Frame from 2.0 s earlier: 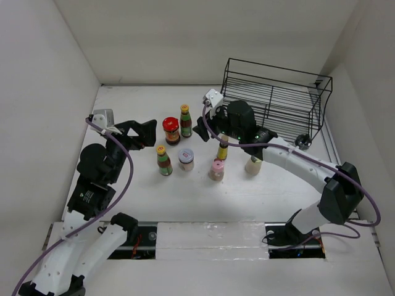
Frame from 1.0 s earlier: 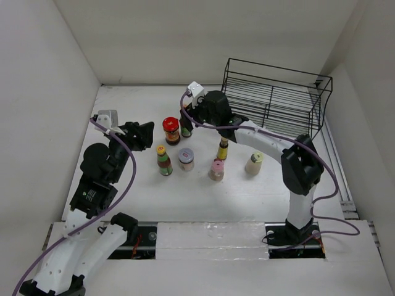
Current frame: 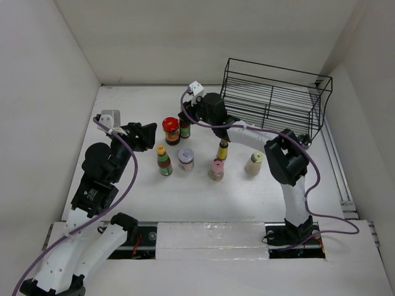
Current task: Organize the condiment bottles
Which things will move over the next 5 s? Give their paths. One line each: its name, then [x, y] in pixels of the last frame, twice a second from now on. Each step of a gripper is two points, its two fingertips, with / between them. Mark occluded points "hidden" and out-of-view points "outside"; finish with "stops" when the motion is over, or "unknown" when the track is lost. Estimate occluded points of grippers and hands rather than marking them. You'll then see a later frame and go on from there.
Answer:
green-label sauce bottle with yellow cap: [185, 121] [201, 91] [239, 40] [245, 49] [242, 68] stops
robot's left gripper: [141, 123]/[154, 123] [141, 122]/[155, 123] [141, 122]/[155, 123] [141, 122]/[155, 123] [138, 122]/[158, 122] [127, 115]/[149, 108] [116, 107]/[130, 97] [121, 105]/[135, 96] [121, 109]/[133, 100] [119, 110]/[132, 101] [124, 129]/[144, 120]
robot's right gripper: [179, 114]/[184, 110] [198, 80]/[206, 75] [236, 23]/[246, 21] [243, 35]/[252, 34] [239, 55]/[247, 54] [239, 46]/[260, 44] [208, 83]/[227, 71] [186, 127]/[200, 110] [175, 146]/[184, 128] [171, 155]/[178, 136] [163, 164]/[169, 145]

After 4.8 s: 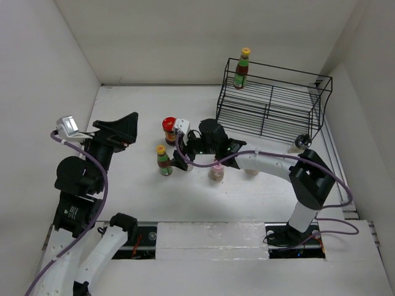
green-label sauce bottle with yellow cap: [164, 161] [164, 161] [186, 122] [208, 84] [226, 67] [234, 67] [241, 67] [238, 77] [237, 82] stops
robot's left gripper: [119, 121]/[136, 112] [128, 135]/[149, 127] [125, 135]/[146, 128] [126, 134]/[147, 128] stops
robot's right gripper: [168, 163]/[174, 144] [156, 157]/[163, 138] [154, 148]/[157, 141] [197, 78]/[202, 73] [243, 38]/[251, 35] [248, 45]/[256, 42] [239, 49]/[247, 45] [233, 69]/[240, 66] [230, 67]/[249, 60] [199, 86]/[212, 75] [172, 134]/[183, 120]

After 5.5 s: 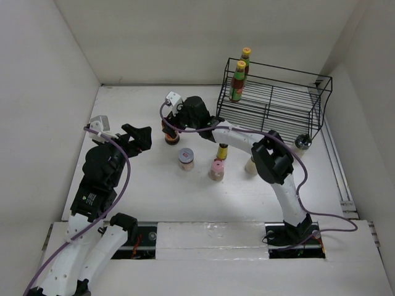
red-lid sauce jar: [172, 131] [202, 100] [238, 65] [265, 41] [264, 53] [264, 65] [263, 75] stops
small yellow-label bottle: [223, 148] [223, 148] [223, 148] [223, 148] [223, 148] [223, 148] [223, 148] [223, 148] [223, 148] [223, 148] [229, 135]
robot's right gripper: [163, 130]/[173, 117] [165, 130]/[173, 119] [225, 40]/[242, 28] [260, 32]/[277, 27] [259, 44]/[275, 39] [258, 61]/[272, 58] [257, 65]/[272, 62] [257, 58]/[275, 55] [231, 101]/[242, 95] [221, 139]/[235, 131] [220, 136]/[225, 134]

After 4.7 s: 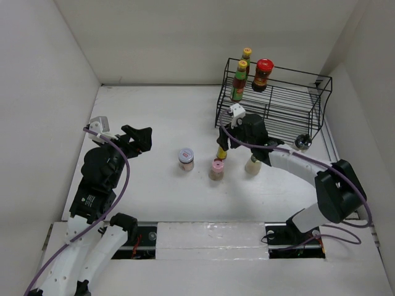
small yellow-label bottle: [223, 148] [233, 128] [286, 58] [287, 68] [280, 76] stops
white-lid jar: [186, 159] [186, 159] [186, 159] [186, 159] [186, 159] [186, 159] [186, 159] [186, 159] [186, 159] [187, 156] [196, 140]
robot's right gripper: [217, 140]/[229, 133] [227, 123]/[233, 120] [287, 46]/[295, 45] [288, 53]/[295, 53] [278, 66]/[285, 66] [274, 66]/[289, 66] [271, 80]/[273, 80] [192, 158]/[205, 145] [179, 161]/[188, 150] [178, 159]/[189, 146] [181, 159]/[189, 150]

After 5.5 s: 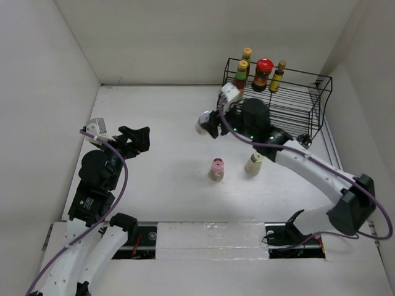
white-lid jar: [205, 123] [246, 103] [258, 98] stops
black-top glass jar: [299, 147] [299, 147] [299, 147] [299, 147] [299, 147] [298, 146] [291, 144] [287, 108] [289, 77] [294, 76] [297, 77]
robot's right gripper: [202, 123]/[213, 113] [254, 92]/[268, 89] [252, 91]/[265, 89] [275, 105]/[293, 106] [304, 138]/[319, 144] [301, 134]/[312, 138] [303, 133]/[306, 135] [298, 93]/[301, 94] [301, 49]/[305, 50] [310, 47]/[313, 48] [303, 61]/[307, 62]

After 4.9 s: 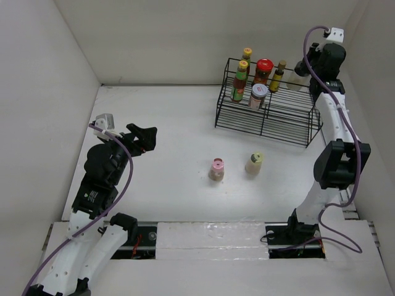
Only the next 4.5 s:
black-top glass jar: [299, 75] [295, 84] stops
pink-cap spice shaker: [217, 170] [217, 170] [217, 170] [217, 170] [218, 165] [264, 112] [279, 101] stops
robot's right gripper: [305, 58]/[309, 58] [296, 67]/[308, 69] [283, 69]/[283, 69] [212, 158]/[226, 147] [212, 169]/[221, 162] [258, 104]/[271, 102] [280, 98]/[292, 98] [271, 99]/[290, 99] [256, 141]/[276, 138] [248, 162]/[263, 159]

